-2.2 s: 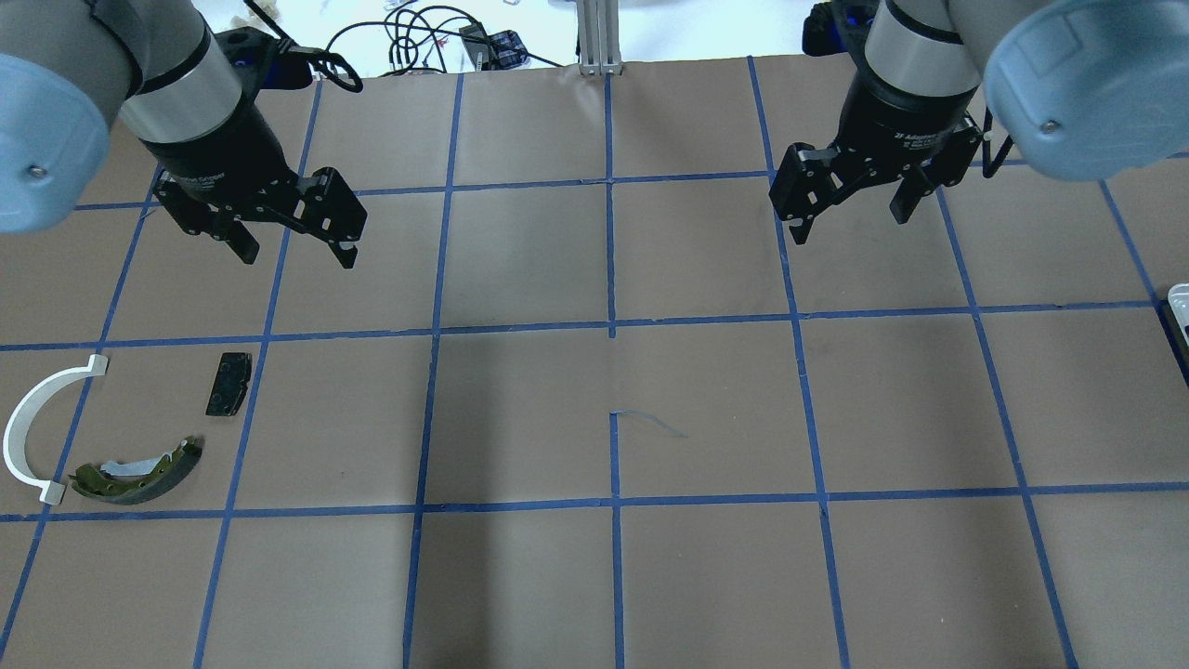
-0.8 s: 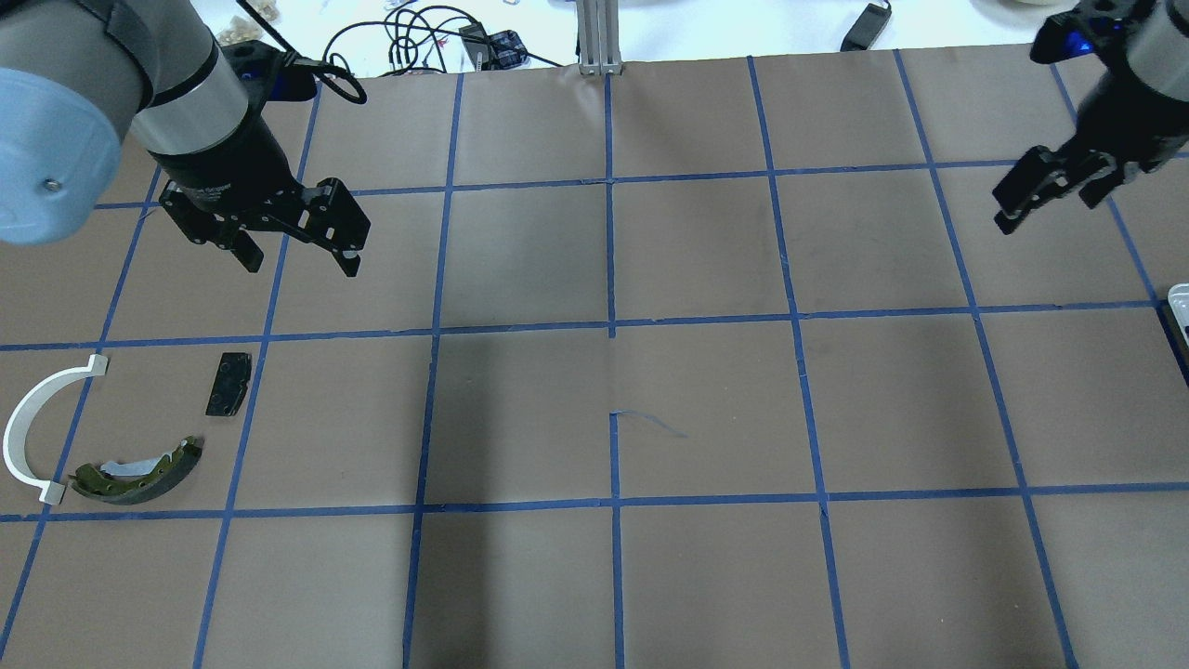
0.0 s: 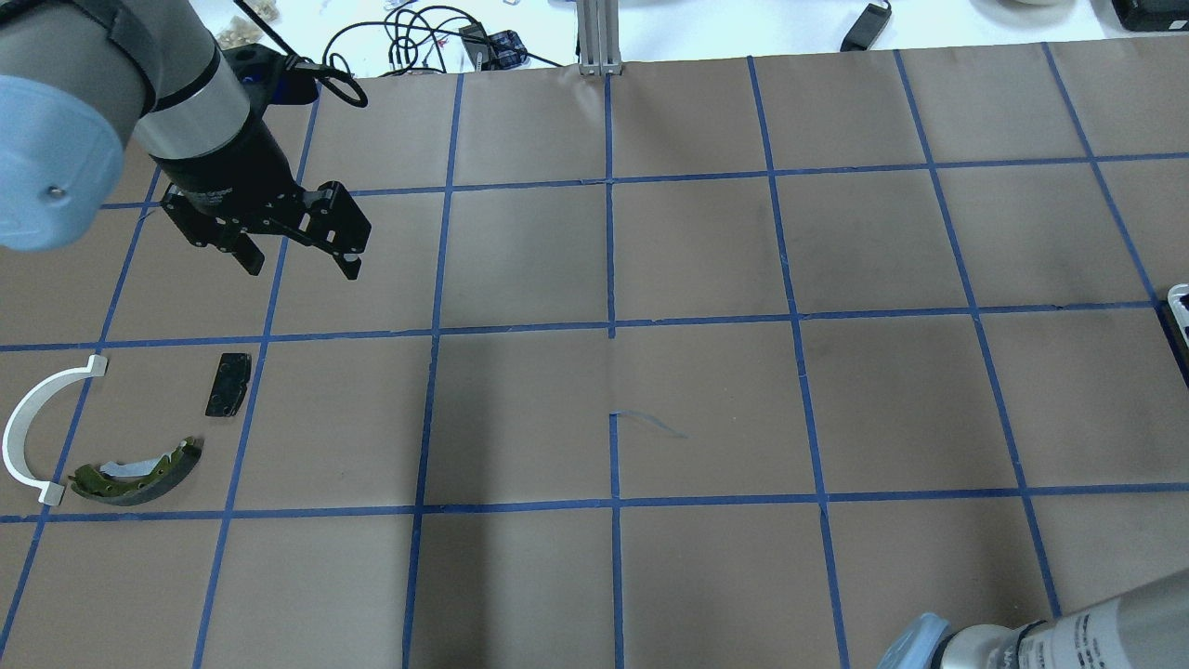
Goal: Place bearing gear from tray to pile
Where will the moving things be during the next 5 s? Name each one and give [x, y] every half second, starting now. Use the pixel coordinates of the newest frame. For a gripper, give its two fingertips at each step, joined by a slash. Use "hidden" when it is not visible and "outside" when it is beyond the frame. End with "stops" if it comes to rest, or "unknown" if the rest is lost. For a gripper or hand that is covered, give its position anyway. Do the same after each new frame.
small black bearing gear: hidden hidden hidden hidden hidden hidden hidden [970, 257] [754, 293] [599, 360] [582, 379]
robot's right gripper: outside outside outside outside outside outside outside [973, 249]/[991, 245] [757, 291]/[774, 288] [617, 369]/[634, 364] [586, 379]/[627, 368]

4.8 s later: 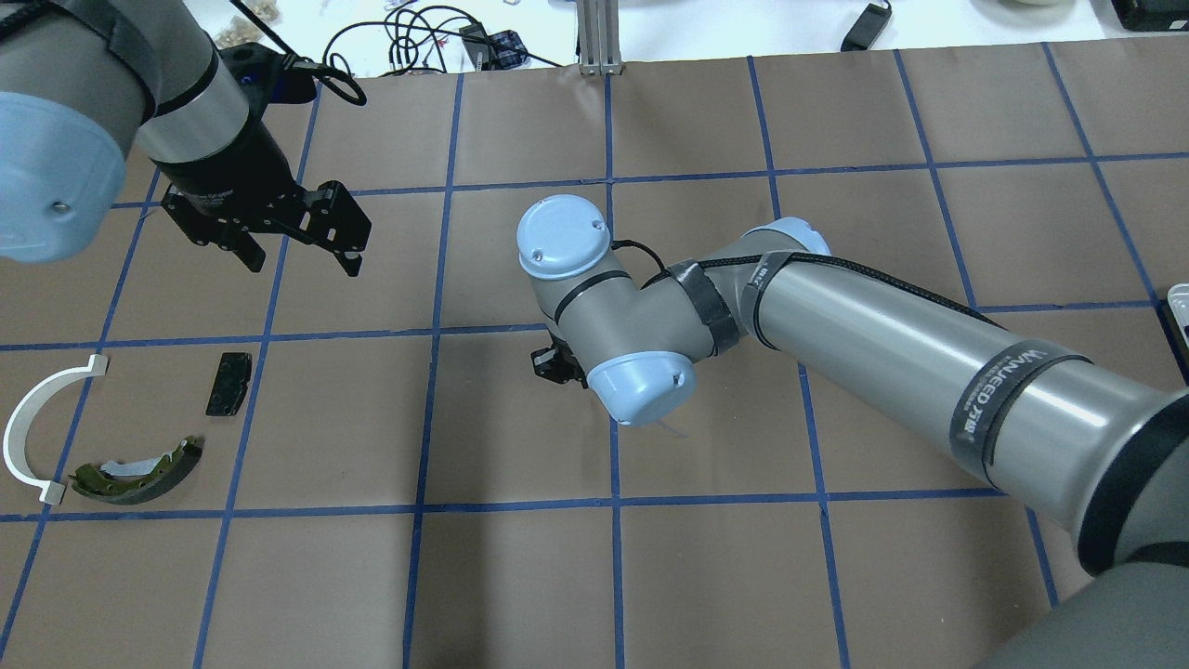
small black bearing gear: [576, 379] [588, 379] [589, 379] [589, 379] [589, 379] [589, 379] [589, 379] [589, 379] [570, 364] [520, 324] [351, 288]
robot's left gripper: [266, 265]/[354, 269] [272, 261]/[359, 263] [342, 261]/[423, 258] [480, 292]/[554, 290] [527, 346]/[596, 344] [545, 372]/[611, 370] [556, 378]/[615, 377] [569, 378]/[608, 377] [579, 371]/[596, 370] [514, 323]/[530, 324] [342, 278]/[359, 279]
robot's right gripper: [601, 385]/[619, 379] [612, 339]/[677, 318] [874, 252]/[940, 219] [1141, 266]/[1186, 217] outside outside outside outside outside outside outside

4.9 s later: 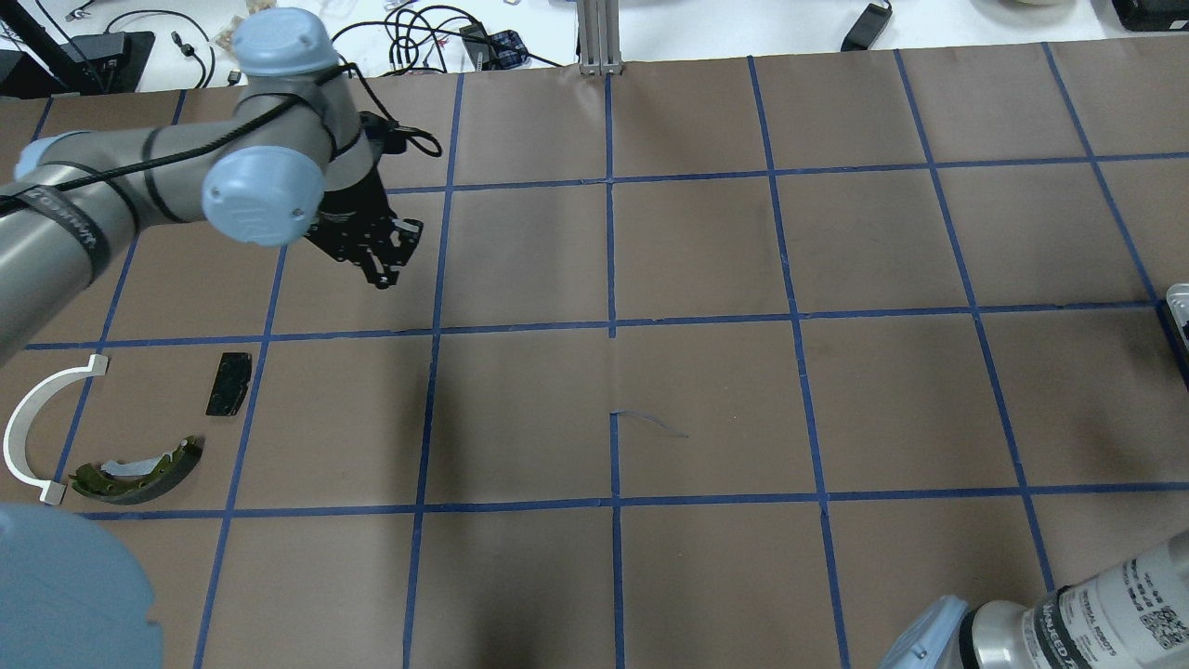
small black bearing gear: [383, 281] [224, 316] [159, 365] [167, 394] [169, 399] stops
small black bearing gear: hidden hidden hidden hidden [975, 223] [787, 269] [618, 319] [560, 357] stops
robot's left gripper: [379, 279]/[396, 280] [213, 310]/[230, 309] [150, 363]/[165, 363] [160, 390]/[175, 389] [163, 396]/[178, 396] [144, 389]/[183, 387] [107, 343]/[170, 342] [125, 281]/[194, 281] [232, 254]/[302, 254] [416, 261]/[487, 260] [503, 308]/[571, 311]
robot's right gripper: outside outside outside outside [1011, 222]/[1020, 210] [764, 253]/[778, 245] [607, 333]/[624, 329] [560, 365]/[590, 362] [641, 271]/[711, 268] [771, 187]/[855, 179] [794, 161]/[891, 154]

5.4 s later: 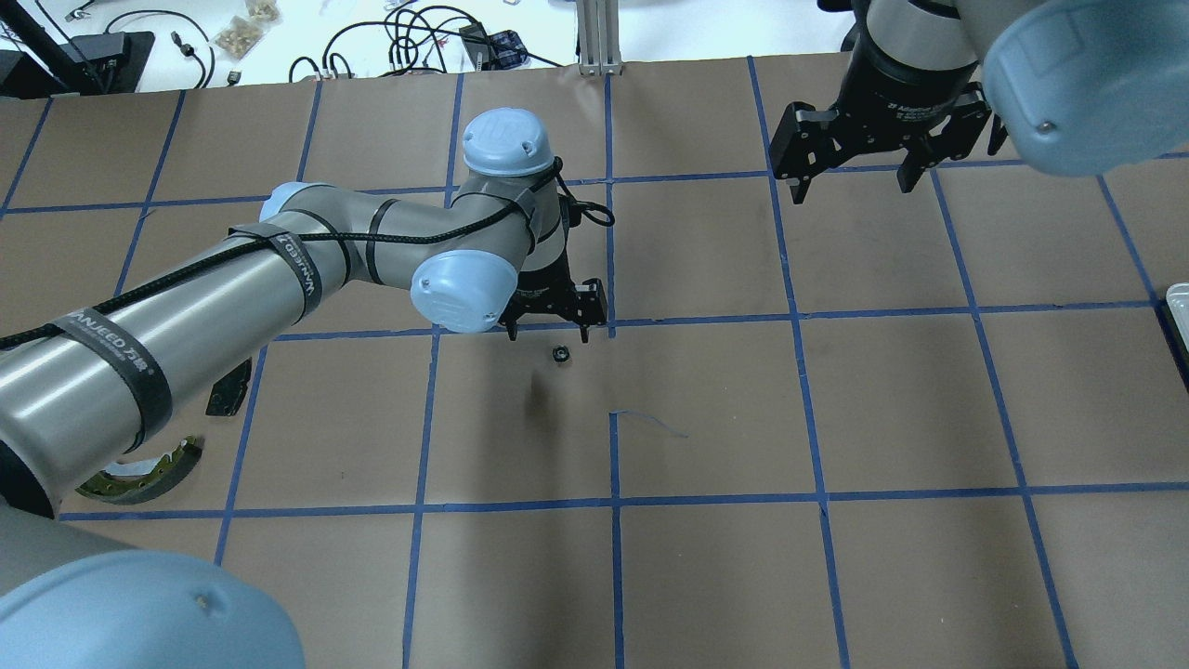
small black bearing gear: [561, 353] [561, 353] [561, 353] [561, 353] [561, 352] [536, 328] [436, 287] [261, 285] [129, 335] [133, 361] [138, 383]
robot's left gripper: [517, 335]/[582, 337] [526, 352]/[587, 354] [536, 354]/[586, 355] [544, 353]/[587, 353] [552, 358]/[577, 358] [547, 339]/[563, 338] [435, 286]/[452, 284] [252, 284]/[270, 284] [118, 340]/[135, 340] [111, 368]/[127, 369] [131, 387]/[145, 388]
robot's right gripper: [802, 197]/[902, 184] [816, 188]/[917, 173] [819, 182]/[921, 168] [826, 176]/[930, 165] [840, 170]/[946, 163] stops

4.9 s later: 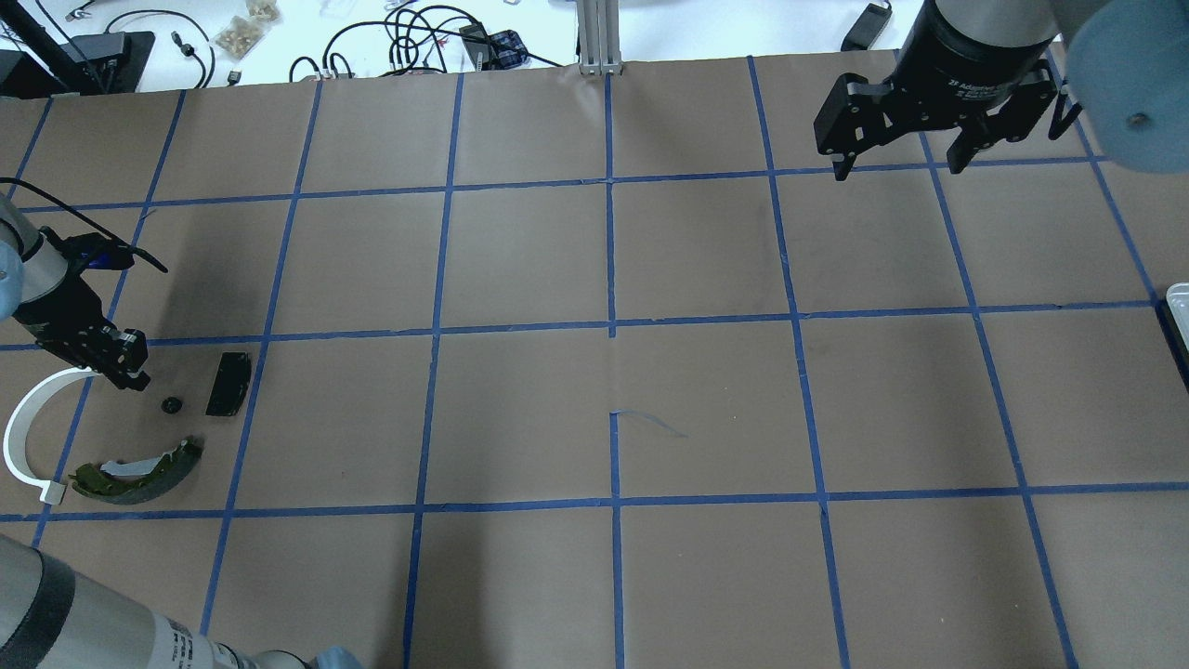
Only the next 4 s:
small black bearing gear: [136, 381] [146, 390] [153, 396] stops
robot's left gripper: [127, 384]/[142, 385] [139, 392]/[154, 393] [143, 398]/[158, 399] [127, 395]/[161, 397] [98, 349]/[144, 348] [111, 230]/[182, 232] [210, 180]/[292, 181] [261, 191]/[351, 193] [265, 234]/[356, 239]

